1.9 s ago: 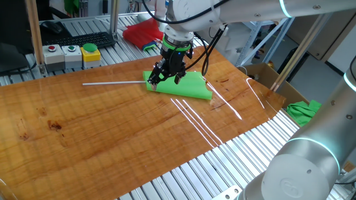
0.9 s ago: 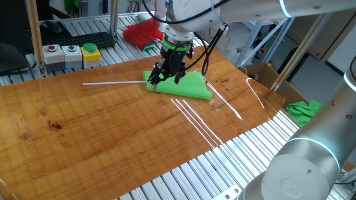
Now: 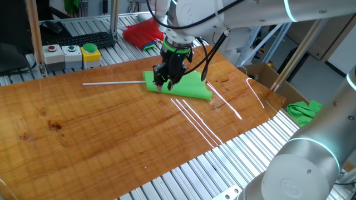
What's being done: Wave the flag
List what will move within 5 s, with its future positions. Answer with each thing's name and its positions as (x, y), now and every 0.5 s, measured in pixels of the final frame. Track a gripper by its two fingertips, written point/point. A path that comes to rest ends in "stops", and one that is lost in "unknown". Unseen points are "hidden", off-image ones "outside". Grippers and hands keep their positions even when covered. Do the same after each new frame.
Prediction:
gripper: (157, 91)/(171, 89) (161, 92)/(163, 92) (157, 96)/(157, 96) (151, 100)/(151, 100) (146, 98)/(146, 98) (145, 92)/(145, 92) (144, 88)/(144, 88) (144, 88)/(144, 88) (144, 87)/(145, 88) (142, 84)/(147, 91) (137, 78)/(144, 90)

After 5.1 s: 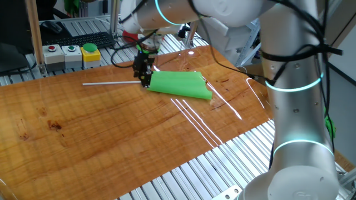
gripper: (136, 77)/(142, 89) (130, 74)/(135, 85) (129, 75)/(133, 84) stops

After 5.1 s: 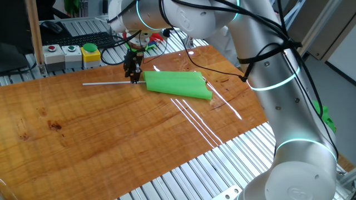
green flag on a white stick: (167, 84) (167, 84) (167, 84) (167, 84) (166, 81) (166, 79) (164, 73) (161, 68) (157, 63) (155, 62) (149, 56)
gripper: (127, 77)/(132, 85) (127, 78)/(132, 87) (128, 80)/(132, 86) (129, 81)/(131, 84) (130, 83)/(130, 83) (131, 79)/(131, 80) (132, 73)/(133, 74) (135, 69)/(136, 70) (141, 67)/(142, 67) (151, 66)/(152, 66) (158, 67)/(159, 67)

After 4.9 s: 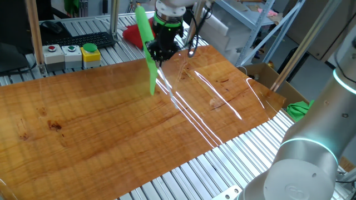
green flag on a white stick: (151, 56) (144, 56) (133, 63) (133, 64) (138, 62) (136, 61) (136, 61) (139, 59) (144, 52) (156, 39) (162, 35)
gripper: (158, 67)/(159, 67) (157, 68)/(158, 67) (144, 70)/(145, 70) (144, 69)/(145, 69) (148, 66)/(149, 66) (148, 65)/(149, 65) (148, 66)/(149, 65) (148, 66)/(150, 65) (156, 53)/(157, 53) (168, 37)/(170, 37) (179, 25)/(180, 25)

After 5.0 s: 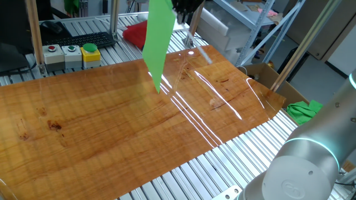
green flag on a white stick: (162, 35) (160, 33) (159, 33) (157, 36) (159, 35) (157, 29) (148, 30) (140, 37) (139, 41) (148, 43) (159, 47)
gripper: (179, 25)/(180, 25) (186, 24)/(187, 24) (184, 22)/(186, 22) (180, 23)/(181, 23) (179, 25)/(180, 25) (179, 23)/(180, 23) (180, 24)/(181, 24) (180, 24)/(181, 24) (179, 24)/(180, 24) stops

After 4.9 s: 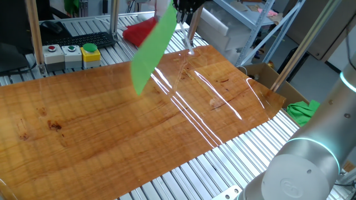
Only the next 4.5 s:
green flag on a white stick: (156, 46) (169, 49) (173, 37) (161, 32) (151, 28) (140, 38) (129, 47) (111, 73) (105, 90) (107, 93)
gripper: (178, 24)/(179, 25) (177, 24)/(178, 25) (176, 25)/(178, 25) (177, 24)/(178, 24) (177, 25)/(178, 25) (175, 30)/(176, 30) (173, 38)/(174, 37) (163, 48)/(164, 48) (148, 66)/(153, 64) (146, 72)/(150, 71)

